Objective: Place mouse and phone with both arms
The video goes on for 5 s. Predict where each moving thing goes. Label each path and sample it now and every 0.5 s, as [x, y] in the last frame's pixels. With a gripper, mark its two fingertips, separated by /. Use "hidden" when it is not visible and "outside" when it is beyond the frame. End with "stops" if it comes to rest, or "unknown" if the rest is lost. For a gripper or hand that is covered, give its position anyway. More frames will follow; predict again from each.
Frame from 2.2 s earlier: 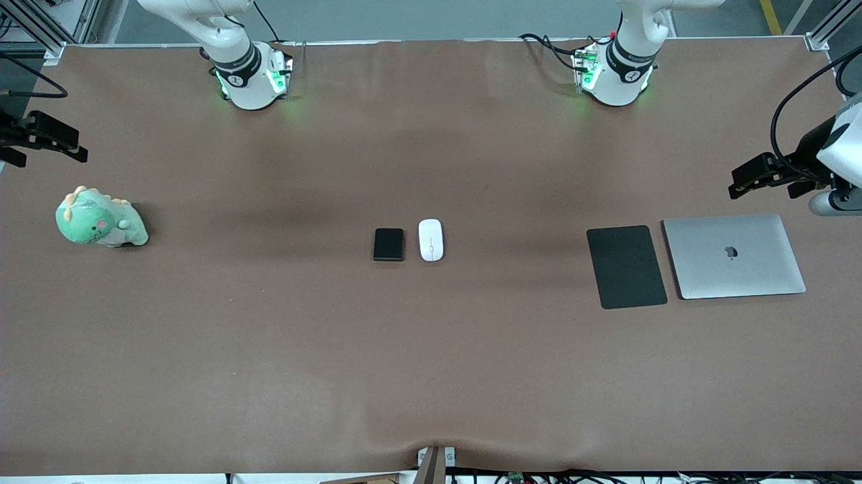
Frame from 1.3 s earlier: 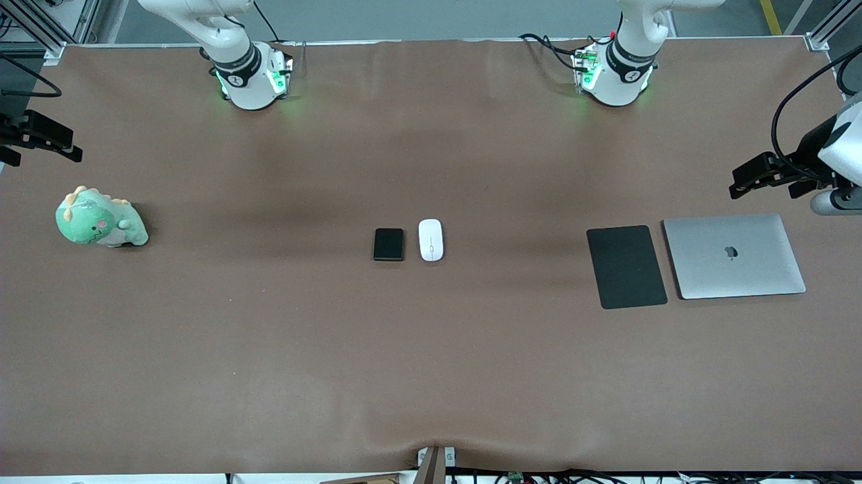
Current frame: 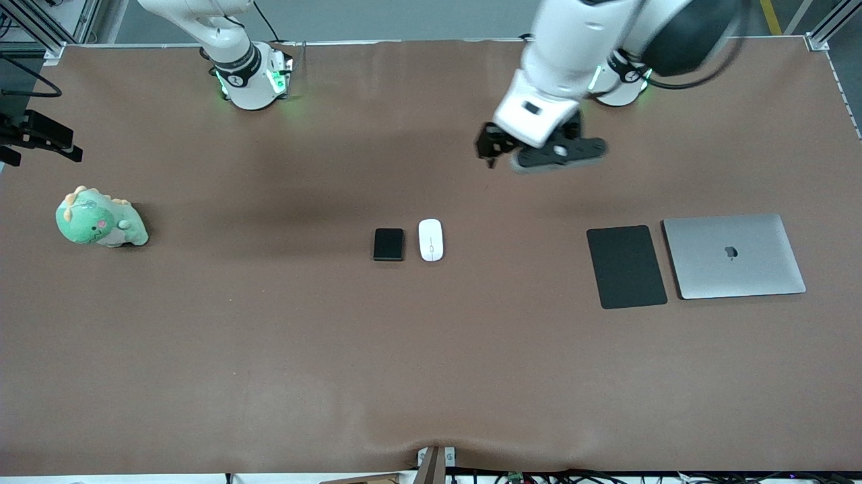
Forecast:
white computer mouse: [431, 239] [431, 239] [431, 239] [431, 239] [431, 239] [431, 239] hidden hidden hidden hidden [697, 225]
robot's left gripper: [491, 164]/[540, 157] [410, 147]/[456, 144] [404, 188]/[446, 185] [407, 225]/[445, 223] [409, 236]/[445, 234] [411, 239]/[445, 238] [415, 241]/[446, 239] [415, 246]/[438, 245] [452, 217]/[480, 213] [604, 236]/[634, 230] [670, 233]/[700, 226]
robot's right gripper: [23, 161]/[80, 157] [23, 161]/[80, 157] [23, 161]/[80, 157] [23, 162]/[81, 157] [42, 173]/[98, 168] [68, 188]/[120, 182] [103, 187]/[155, 184] [130, 191]/[179, 188] [201, 202]/[248, 204] [261, 208]/[306, 210] [313, 226]/[354, 226]

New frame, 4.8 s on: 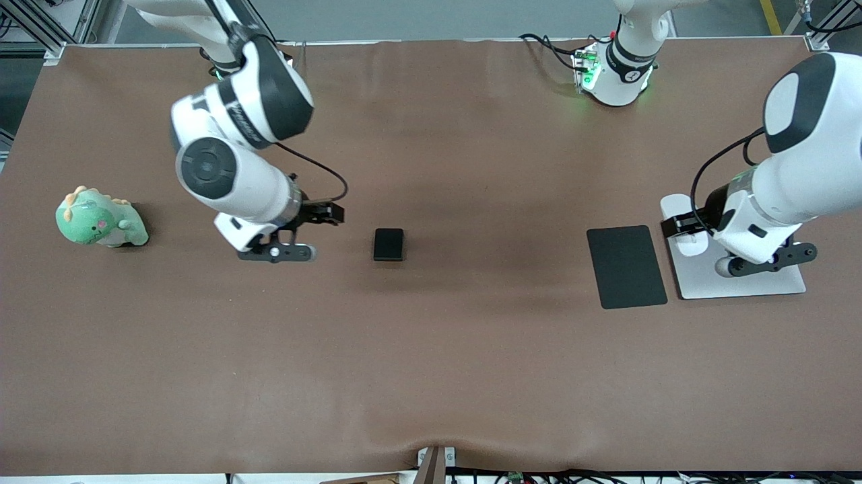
white computer mouse: [684, 225] [724, 226] [723, 227] [672, 243] [640, 260] [631, 270] stops
small black phone: [389, 245] [389, 245] [389, 245] [389, 245] [389, 245] [389, 245] [389, 245] [389, 245] [364, 247] [323, 246] [277, 238]
robot's left gripper: [666, 233]/[696, 226] [702, 234]/[732, 228] [712, 231]/[741, 226] [654, 253]/[679, 248] [628, 266]/[651, 263] [618, 274]/[645, 272] [632, 278]/[670, 276] [683, 237]/[731, 234] [726, 173]/[780, 169] [723, 161]/[777, 159] [725, 162]/[780, 160]
robot's right gripper: [293, 220]/[336, 220] [329, 235]/[369, 235] [348, 248]/[385, 248] [358, 252]/[394, 252] [368, 247]/[403, 248] [371, 245]/[405, 247] [374, 243]/[408, 245] [378, 244]/[406, 245] [350, 244]/[380, 248] [309, 243]/[339, 249] [260, 235]/[289, 239]

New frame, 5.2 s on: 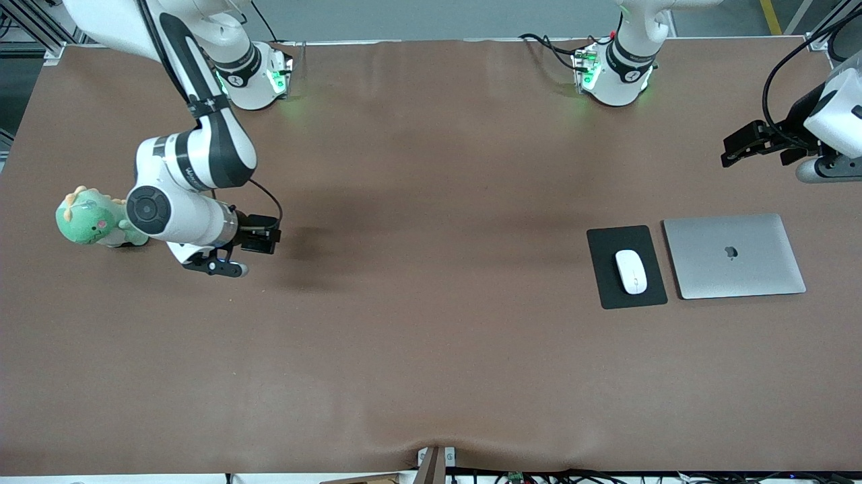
small black phone: [259, 234] [232, 232] [205, 230] stops
robot's right gripper: [245, 231]/[275, 236] [221, 227]/[249, 230] [190, 228]/[218, 229] [191, 228]/[217, 229] [189, 229]/[219, 230] [175, 237]/[209, 237] [140, 242]/[178, 243] [97, 220]/[141, 218] [40, 186]/[94, 181] [9, 156]/[67, 152] outside/[58, 125]

